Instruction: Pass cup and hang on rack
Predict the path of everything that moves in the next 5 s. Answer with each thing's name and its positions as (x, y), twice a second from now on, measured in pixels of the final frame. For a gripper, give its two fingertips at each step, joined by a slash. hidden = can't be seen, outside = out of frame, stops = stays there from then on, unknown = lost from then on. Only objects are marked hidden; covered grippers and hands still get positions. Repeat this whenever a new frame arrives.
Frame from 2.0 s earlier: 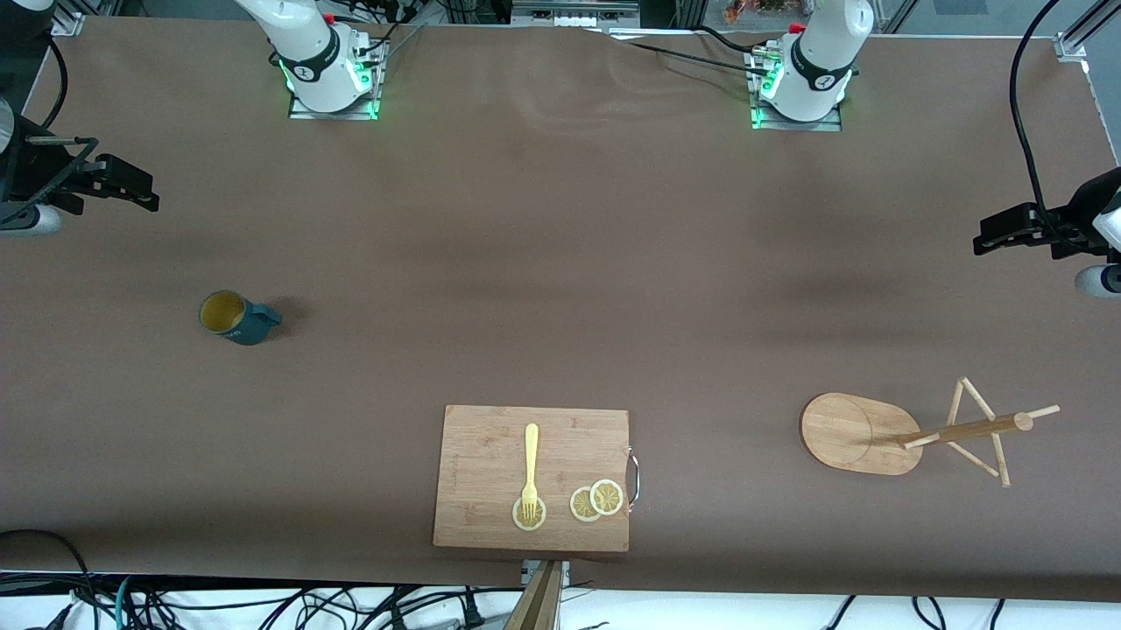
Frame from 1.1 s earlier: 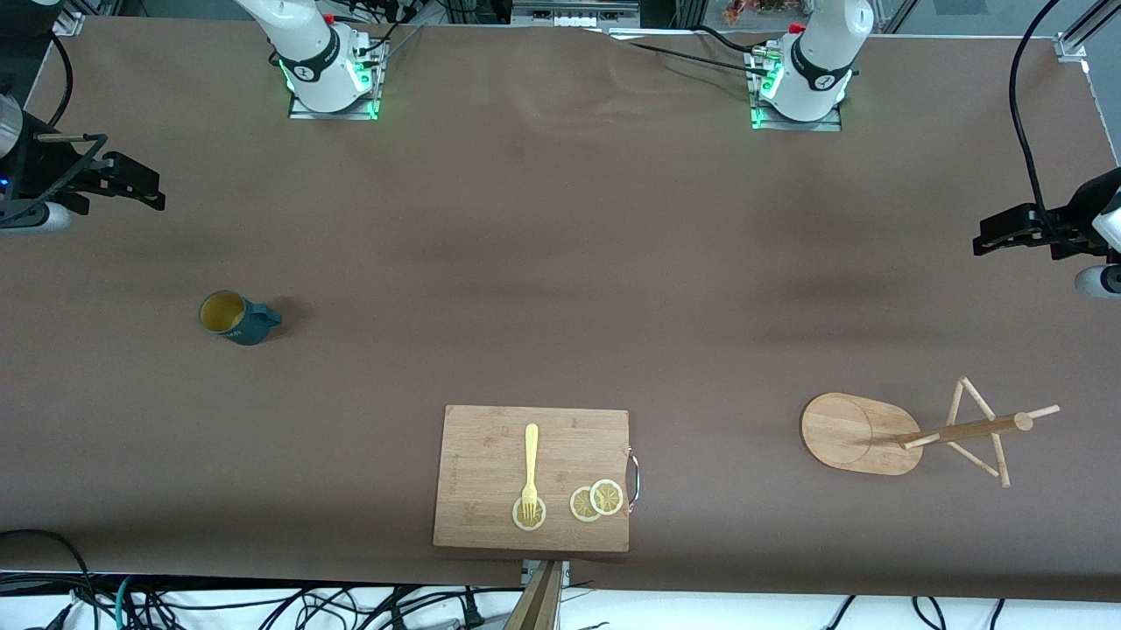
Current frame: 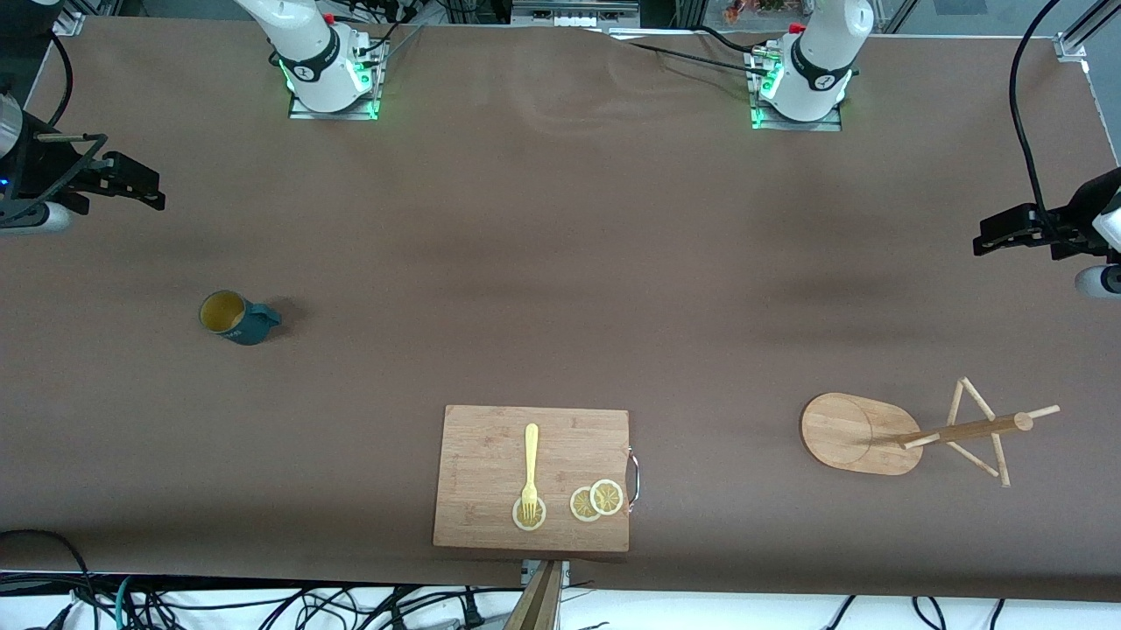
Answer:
teal cup with yellow inside: (238, 319) (238, 319) (238, 319) (238, 319) (238, 319) (238, 319) (238, 319) (243, 318) (248, 317) (269, 310) (366, 302)
robot's right gripper: (89, 207)/(159, 203) (89, 205)/(159, 202) (84, 198)/(153, 196) (77, 205)/(144, 206) (97, 272)/(158, 273) (150, 295)/(204, 290) (170, 305)/(220, 299) (190, 318)/(220, 315) (230, 321)/(232, 320) (247, 315)/(249, 314) (338, 306)/(341, 306)

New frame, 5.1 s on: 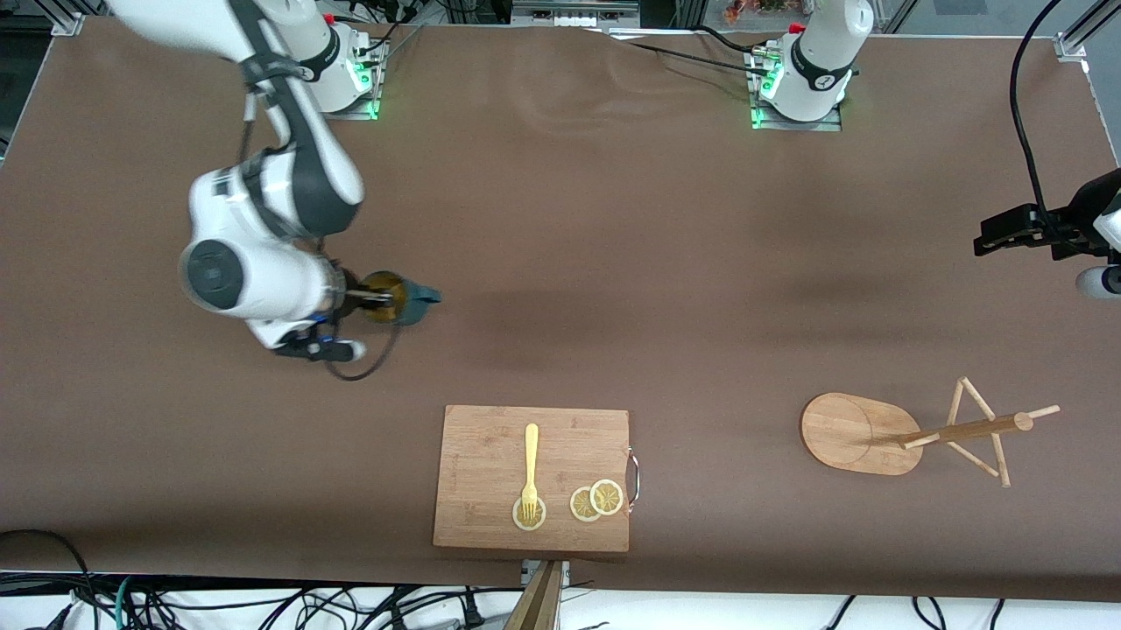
teal cup with yellow inside: (398, 299) (541, 290) (566, 296) stops
robot's left gripper: (978, 248)/(1049, 251) (979, 248)/(1050, 251) (979, 248)/(1050, 251) (976, 251)/(1046, 254) (942, 261)/(1007, 267) (854, 251)/(906, 270) (773, 255)/(796, 297) (730, 277)/(735, 328) (676, 284)/(678, 334) (644, 282)/(645, 329) (625, 275)/(626, 321)
robot's right gripper: (378, 299)/(380, 299) (521, 288)/(523, 289) (545, 288)/(552, 291) (520, 288)/(558, 305) (379, 246)/(435, 265) (160, 247)/(228, 241) (121, 236)/(187, 229) (101, 233)/(171, 224) (78, 213)/(146, 210) stops

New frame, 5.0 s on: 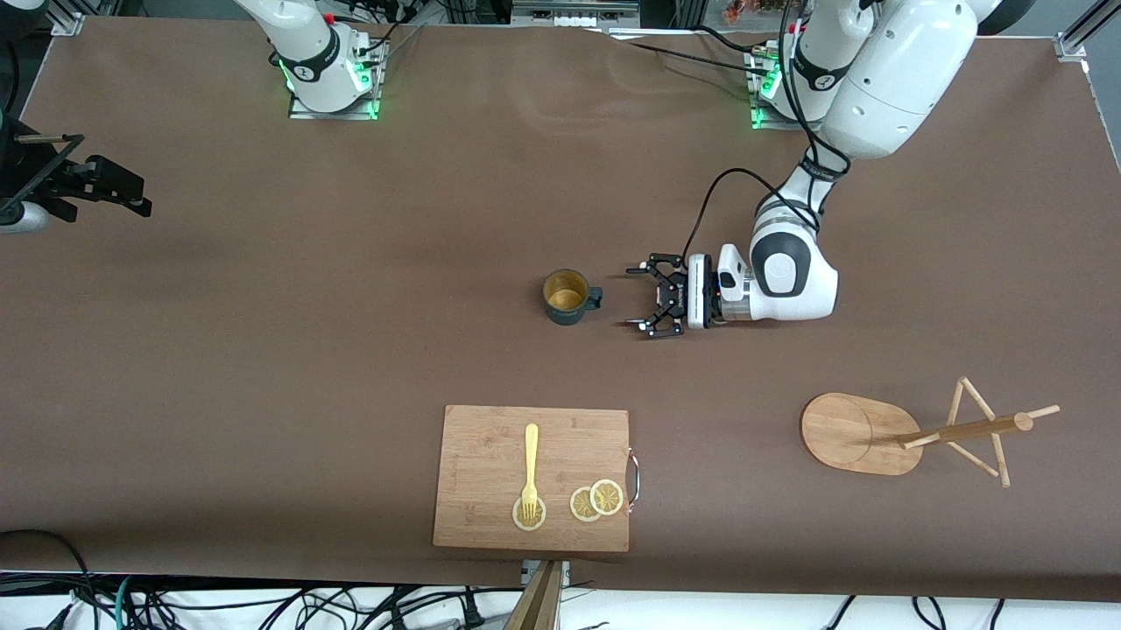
teal cup with yellow inside: (567, 297) (567, 297) (567, 297) (567, 297) (567, 297) (585, 305) (632, 312) (738, 308) (843, 304) (919, 311) (939, 338)
robot's left gripper: (626, 275)/(626, 321) (610, 282)/(614, 327) (603, 286)/(607, 331) (595, 281)/(598, 325) (589, 291)/(591, 315) (596, 309)/(597, 319) (660, 295)/(661, 306) (796, 255)/(795, 266) (893, 251)/(890, 259) (945, 285)/(936, 290) (950, 306)/(939, 309)

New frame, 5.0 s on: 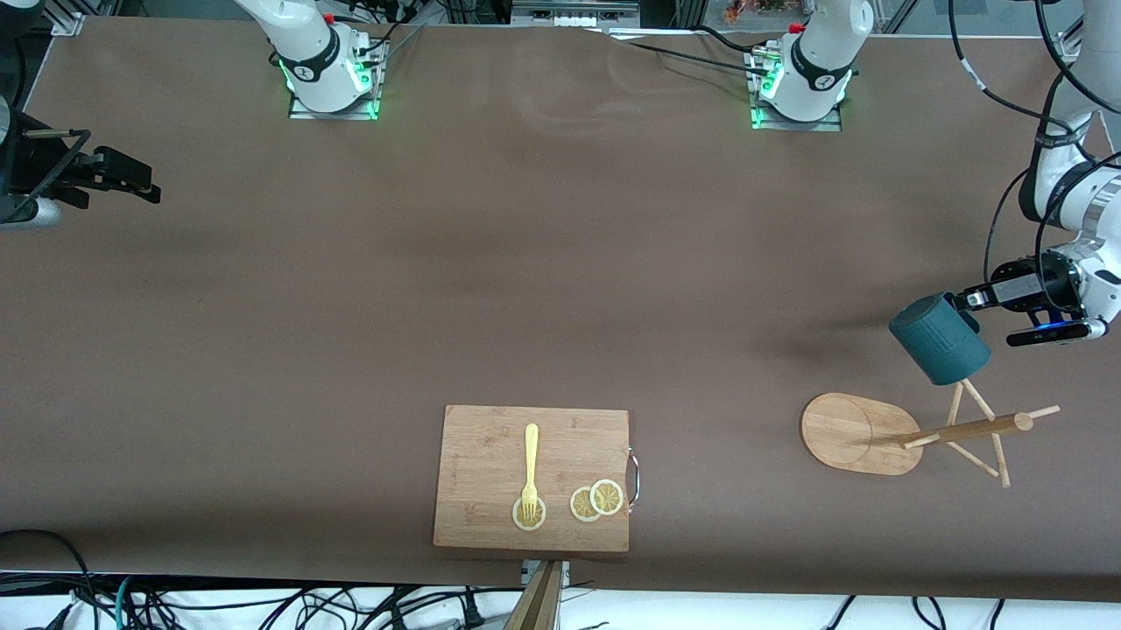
teal cup with yellow inside: (939, 338) (951, 351) (959, 365) (957, 373) (955, 379) (953, 389) stops
robot's left gripper: (951, 306)/(939, 309) (958, 319)/(945, 322) (965, 331)/(951, 333) (962, 340)/(949, 342) (961, 346)/(946, 348) (961, 330)/(922, 342) (948, 275)/(915, 292) (955, 241)/(943, 261) (953, 240)/(980, 251) (976, 268)/(1032, 282) (1011, 257)/(1078, 266)

